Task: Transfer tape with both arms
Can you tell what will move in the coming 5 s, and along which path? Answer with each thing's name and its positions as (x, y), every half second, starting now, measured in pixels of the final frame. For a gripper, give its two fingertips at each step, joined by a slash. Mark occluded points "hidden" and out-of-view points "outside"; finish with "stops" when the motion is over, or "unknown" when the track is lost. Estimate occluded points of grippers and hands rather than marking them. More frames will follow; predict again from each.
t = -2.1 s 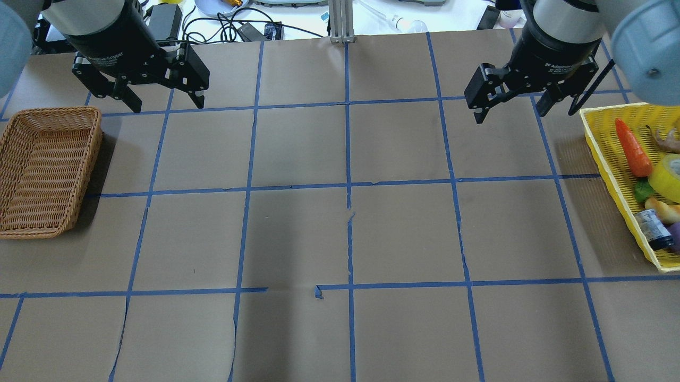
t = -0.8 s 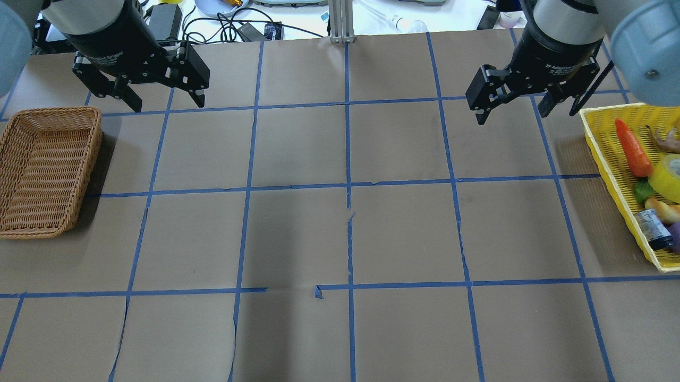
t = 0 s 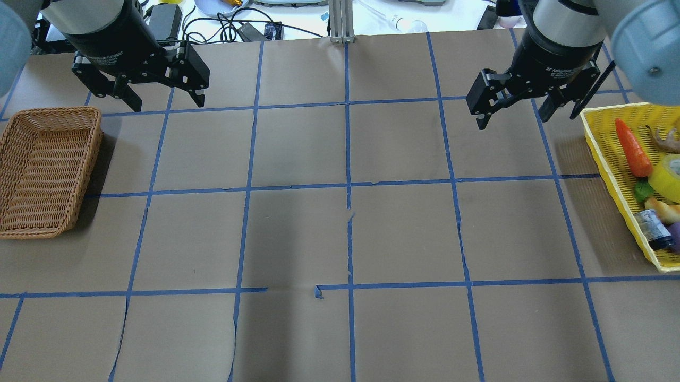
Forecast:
yellow tape roll: (670, 177) (670, 177) (670, 177) (670, 177) (670, 177) (673, 180) (675, 183) (677, 185) hidden (465, 122) (439, 129)
robot's right gripper: (482, 124)/(540, 118) (482, 124)/(540, 117) (519, 118)/(576, 111) (605, 124)/(657, 114) (671, 150)/outside (673, 180)/outside (662, 195)/outside outside (666, 143)/(678, 140) (501, 112)/(512, 113) (389, 121)/(398, 124)

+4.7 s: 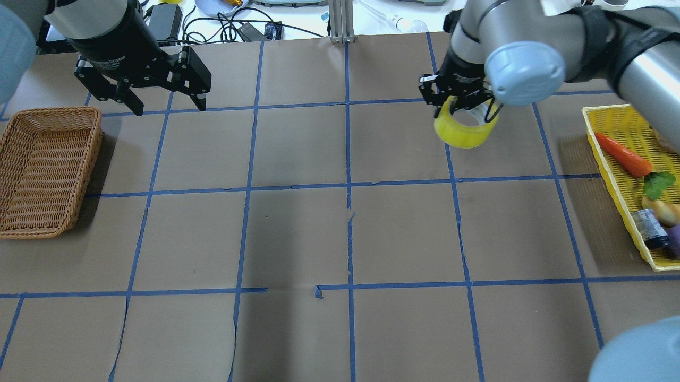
yellow tape roll: (465, 122) (419, 133) (372, 145) (346, 151) (345, 151) (345, 151) (345, 151) (345, 151) (332, 136) (238, 103) (91, 115)
robot's left gripper: (145, 112)/(202, 107) (137, 113)/(194, 108) (148, 121)/(201, 117) (162, 134)/(212, 130) (178, 131)/(225, 127) (244, 125)/(283, 118) (296, 137)/(332, 131) (310, 152)/(339, 147) (318, 146)/(327, 145) (217, 105)/(227, 104) (69, 113)/(78, 115)
robot's right gripper: (439, 114)/(449, 116) (358, 125)/(367, 128) (333, 133)/(341, 136) (327, 138)/(336, 142) (352, 106)/(390, 115) (449, 92)/(499, 98) (470, 120)/(522, 127) (475, 123)/(529, 127) (479, 130)/(535, 134) (480, 138)/(536, 143) (477, 143)/(533, 147)

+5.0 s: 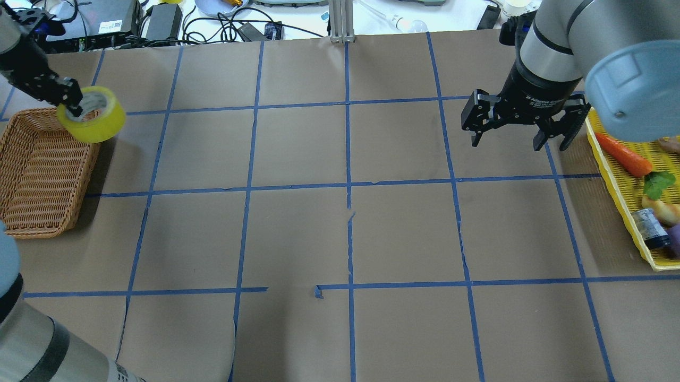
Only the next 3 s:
yellow tape roll: (92, 115) (42, 142) (41, 150) (47, 156) (53, 161) stops
robot's left gripper: (71, 113)/(80, 114) (17, 138)/(25, 140) (29, 151)/(37, 153) (36, 131)/(57, 133) (116, 92)/(146, 90) (194, 110)/(235, 107) (158, 124)/(216, 121)

